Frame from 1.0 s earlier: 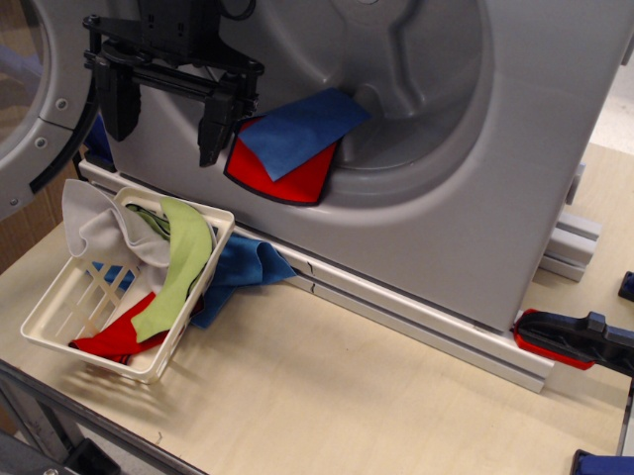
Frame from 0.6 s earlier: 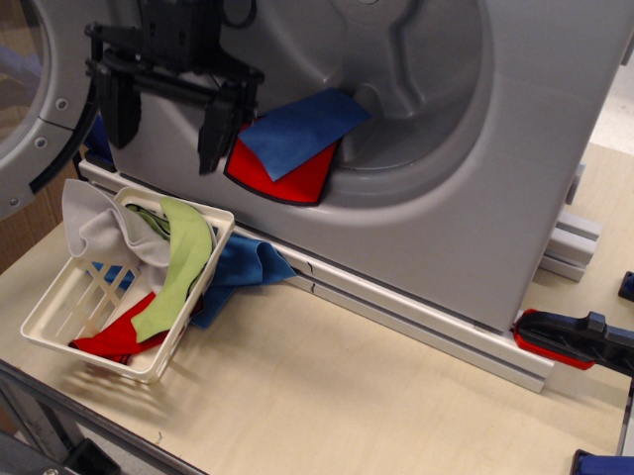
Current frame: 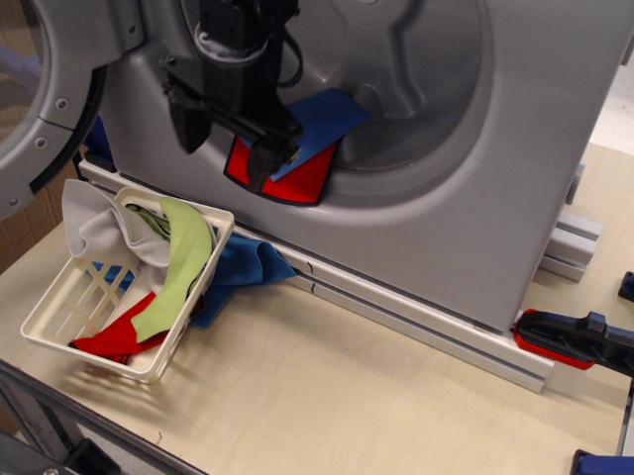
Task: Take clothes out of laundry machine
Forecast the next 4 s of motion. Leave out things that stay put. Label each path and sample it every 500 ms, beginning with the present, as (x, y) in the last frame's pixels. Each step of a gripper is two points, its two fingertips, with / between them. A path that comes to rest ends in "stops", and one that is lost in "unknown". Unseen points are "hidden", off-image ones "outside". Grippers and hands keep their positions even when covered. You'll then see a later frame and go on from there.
blue cloth: (301, 132) (301, 132) (302, 133) (296, 133) (281, 127) (221, 185) (162, 254) (148, 279) (147, 292)
red cloth with black trim: (283, 160) (283, 160) (284, 160) (281, 159) (266, 154) (210, 216) (153, 288) (138, 309) (139, 323)
black robot gripper: (190, 152)/(255, 192) (221, 106)/(281, 140) (239, 116)/(296, 144) (247, 125)/(271, 138) (234, 118)/(249, 124) (181, 171)/(193, 176) (122, 248)/(136, 253) (96, 299)/(111, 303) (87, 317)/(120, 318)

